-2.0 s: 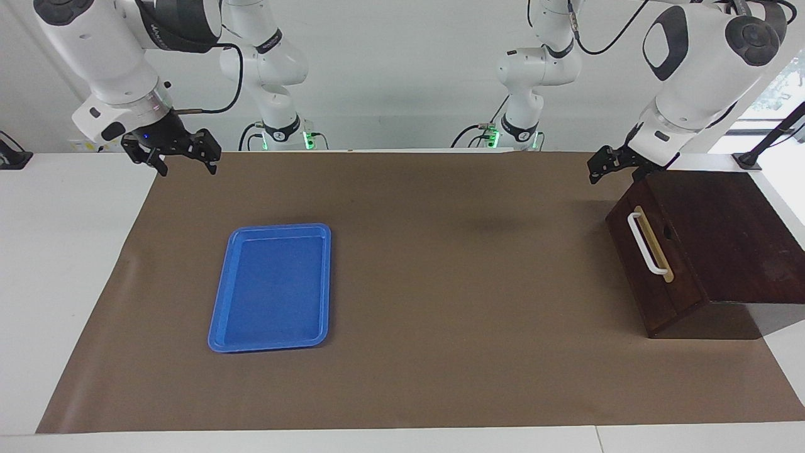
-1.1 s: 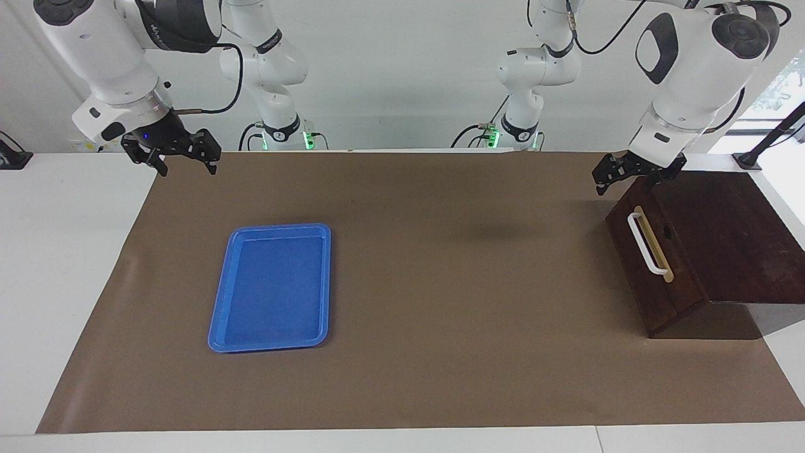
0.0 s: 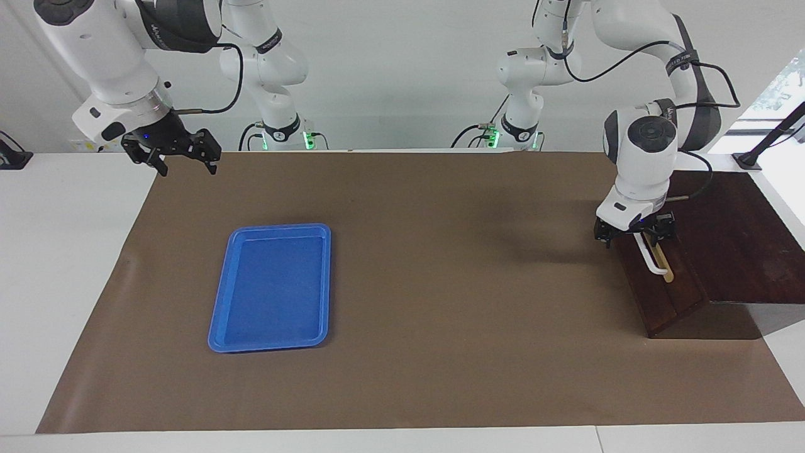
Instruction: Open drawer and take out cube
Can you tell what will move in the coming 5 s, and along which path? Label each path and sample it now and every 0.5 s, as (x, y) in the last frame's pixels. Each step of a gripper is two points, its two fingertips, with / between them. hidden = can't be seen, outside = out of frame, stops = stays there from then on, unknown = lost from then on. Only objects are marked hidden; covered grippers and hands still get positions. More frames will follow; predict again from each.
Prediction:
wooden drawer with white handle: (701, 245) (695, 245) (646, 245) (637, 244) stops
yellow cube: hidden hidden (629, 233) (620, 232) (618, 232) (618, 232) (618, 232) (618, 232) (618, 232) (618, 232) (585, 214)
robot's left gripper: (612, 247)/(654, 245) (598, 252)/(638, 251) (539, 252)/(577, 251) (538, 251)/(576, 249) (555, 236)/(597, 230) (627, 227)/(653, 204) (643, 240)/(642, 209) (643, 245)/(630, 215) (638, 246)/(623, 217) (636, 241)/(625, 224) (627, 221)/(617, 202)
robot's right gripper: (166, 172)/(212, 171) (167, 172)/(212, 171) (167, 172)/(212, 171) (167, 173)/(213, 171) (168, 172)/(213, 170) (168, 172)/(213, 170) (169, 172)/(214, 171) (173, 171)/(217, 173) (206, 169)/(243, 177) (248, 166)/(273, 183) (303, 181)/(315, 207)

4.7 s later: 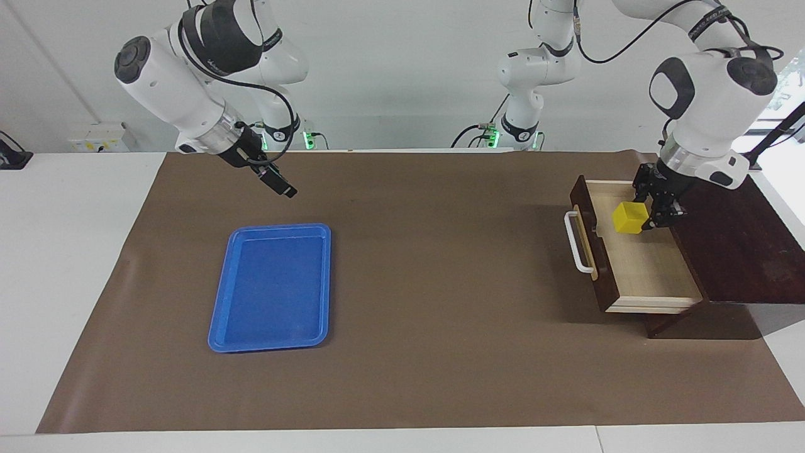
yellow cube: (630, 218) (548, 210) (474, 204) (441, 204) stops
robot's left gripper: (647, 229)/(636, 211) (589, 225)/(578, 206) (485, 214)/(477, 196) (455, 214)/(445, 197) (451, 215)/(442, 198) (451, 215)/(442, 199) (451, 216)/(442, 199) (450, 215)/(440, 198) (449, 215)/(440, 198) (449, 215)/(440, 199) (466, 224)/(452, 195)
robot's right gripper: (272, 171)/(291, 192) (329, 190)/(338, 217) (383, 200)/(391, 227) (397, 207)/(403, 237) (415, 201)/(424, 229) (420, 198)/(429, 225) (424, 197)/(433, 225) (429, 196)/(438, 223) (433, 204)/(439, 221) stops

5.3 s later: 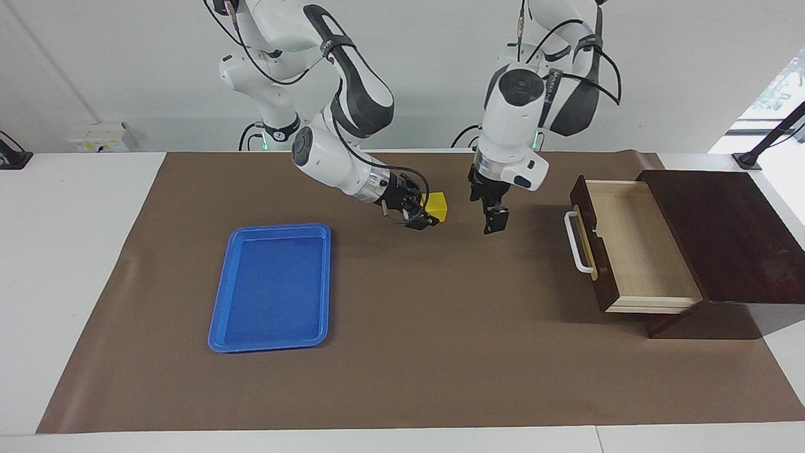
wooden drawer with white handle: (635, 244) (635, 244) (648, 245) (672, 245) (691, 245) (699, 245) stops
yellow cube: (434, 206) (369, 239) (331, 261) (299, 275) (297, 280) stops
robot's left gripper: (508, 239)/(495, 209) (576, 258)/(564, 227) (608, 262)/(596, 231) (649, 258)/(634, 227) (664, 256)/(650, 226) (662, 251)/(651, 220) (612, 198)/(633, 174) (592, 191)/(629, 182) (586, 192)/(623, 185) (587, 191)/(625, 184) (590, 188)/(629, 183)
robot's right gripper: (429, 208)/(434, 225) (375, 235)/(375, 255) (334, 258)/(333, 277) (298, 274)/(297, 293) (302, 279)/(301, 298) (303, 280)/(303, 299) (297, 269)/(300, 299) (272, 245)/(282, 272) (229, 219)/(258, 233) (183, 187)/(228, 187) (178, 161)/(223, 159)

